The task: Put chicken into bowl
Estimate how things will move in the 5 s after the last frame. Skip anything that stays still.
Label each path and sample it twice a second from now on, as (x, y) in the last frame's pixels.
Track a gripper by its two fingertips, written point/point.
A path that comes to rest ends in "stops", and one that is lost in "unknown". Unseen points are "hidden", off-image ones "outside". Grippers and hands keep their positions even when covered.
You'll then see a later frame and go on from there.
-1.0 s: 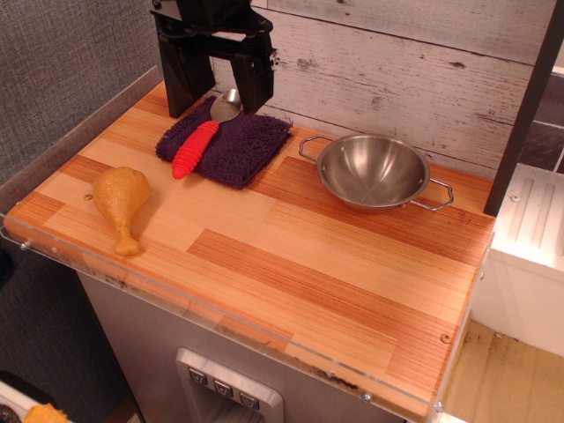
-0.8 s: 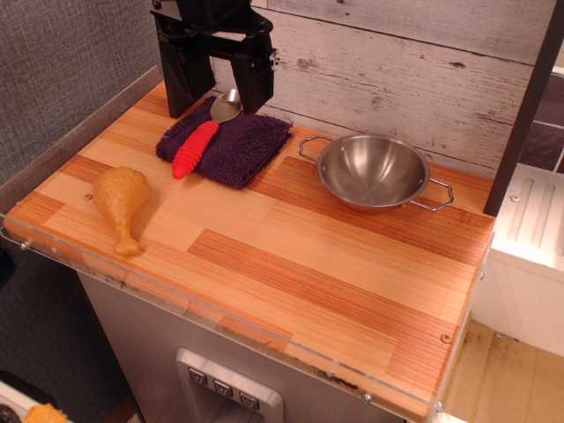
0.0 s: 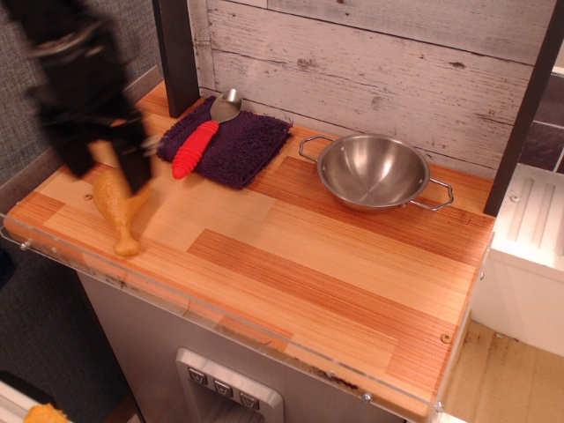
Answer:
orange toy chicken drumstick: (122, 202) (122, 202) (122, 202) (126, 202) (133, 205) (153, 172) (278, 136) (334, 137) (370, 137) (374, 173) (373, 181)
black robot gripper: (81, 175)/(137, 192) (49, 216)/(108, 228) (66, 238)/(127, 241) (85, 250)/(138, 256) (100, 250)/(129, 256) (111, 218)/(141, 227) (232, 174)/(259, 185) (288, 171)/(314, 182) (323, 167)/(349, 179) (304, 159)/(352, 179) (196, 147)/(252, 168)

